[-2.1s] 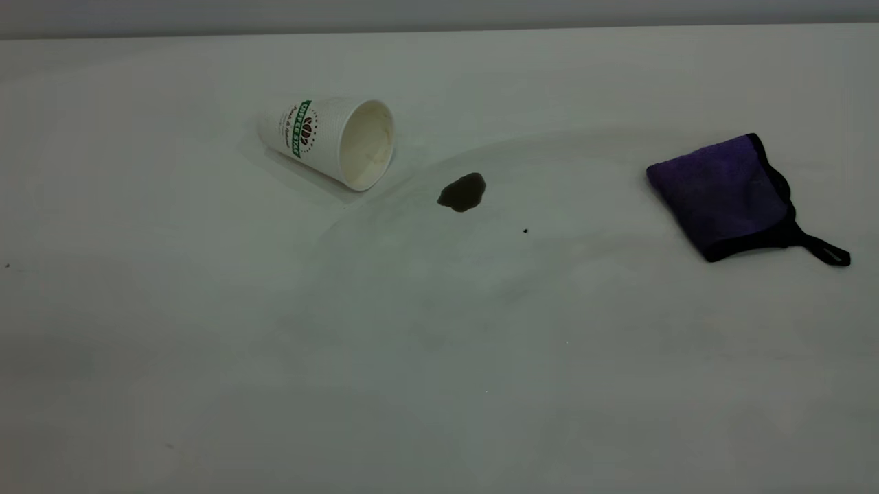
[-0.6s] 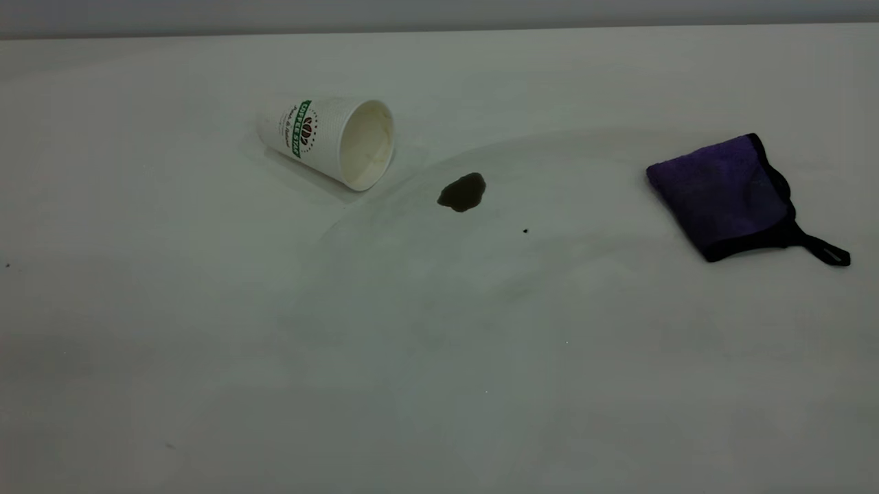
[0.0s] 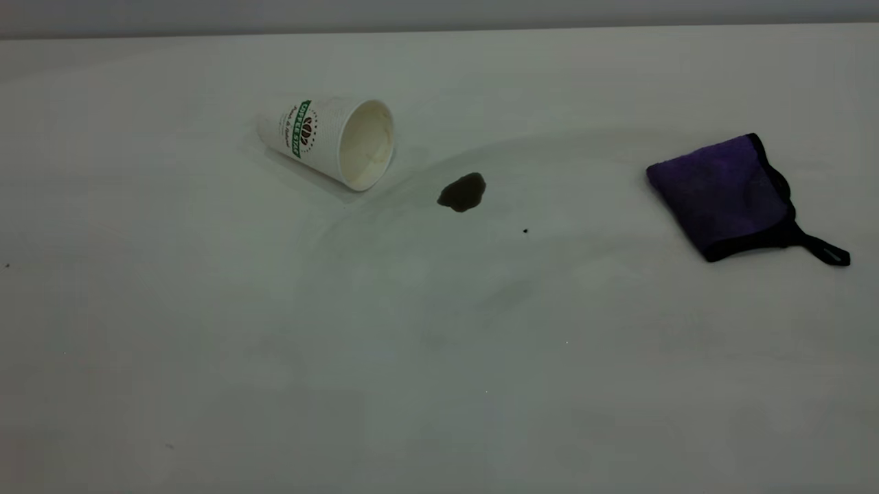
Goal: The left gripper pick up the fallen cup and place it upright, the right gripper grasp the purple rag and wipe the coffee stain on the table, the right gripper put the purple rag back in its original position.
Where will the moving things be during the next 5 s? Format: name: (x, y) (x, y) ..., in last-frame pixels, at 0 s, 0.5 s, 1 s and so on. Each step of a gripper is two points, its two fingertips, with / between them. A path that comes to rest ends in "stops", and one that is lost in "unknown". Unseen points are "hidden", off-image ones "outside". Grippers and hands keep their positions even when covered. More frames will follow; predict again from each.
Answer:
white paper cup: (330, 141) (330, 141) (330, 141) (330, 141) (330, 141) (319, 114) (299, 8) (274, 32) (286, 59) (298, 86) (305, 103)
robot's left gripper: outside outside outside/(170, 18) (285, 31)/(343, 82) (334, 86)/(376, 134) (330, 78)/(339, 94) outside outside (275, 60)/(282, 61) (248, 30)/(298, 39) outside

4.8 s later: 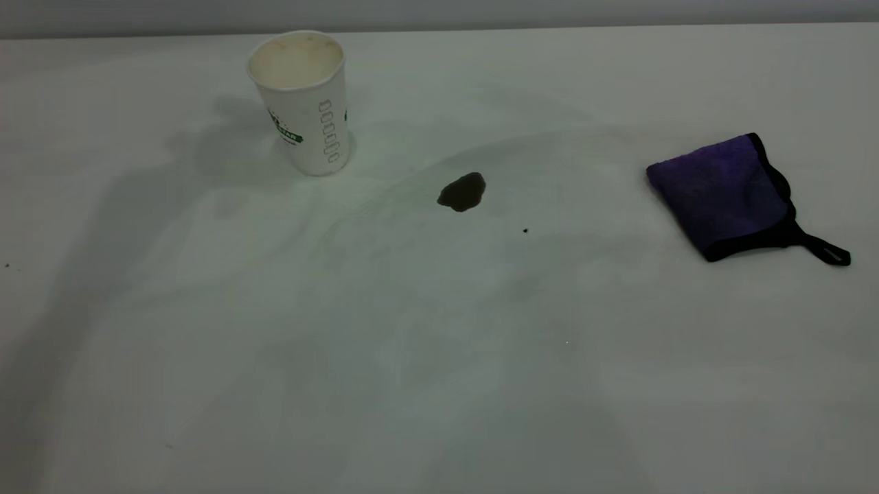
robot's right gripper: outside outside outside outside outside outside outside outside outside outside (746, 158)/(820, 138)

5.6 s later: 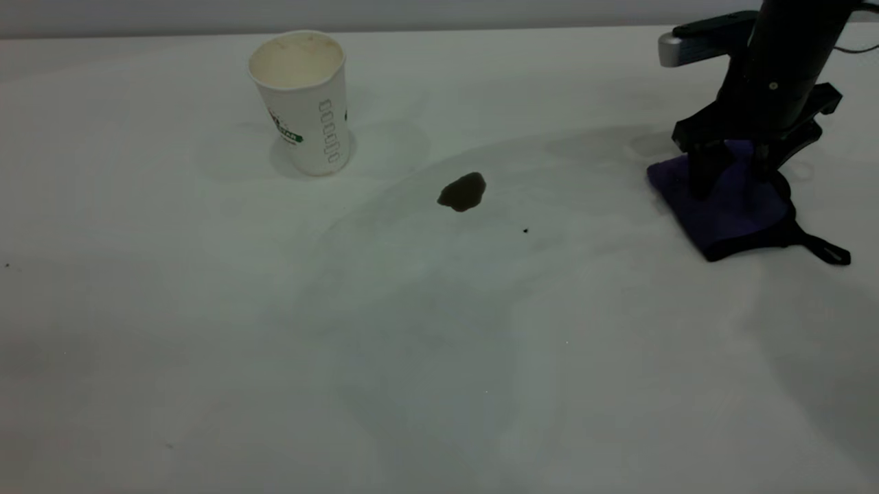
purple rag: (729, 199) (726, 201) (593, 145) (444, 202) (438, 225) (554, 175) (702, 154) (736, 158) stops
robot's right gripper: (704, 179)/(764, 162) (716, 177)/(721, 176) (599, 105)/(603, 104) (432, 154)/(436, 153) (431, 190)/(434, 188) (553, 150)/(556, 148) (698, 135)/(704, 134) (718, 65)/(786, 51) outside outside outside

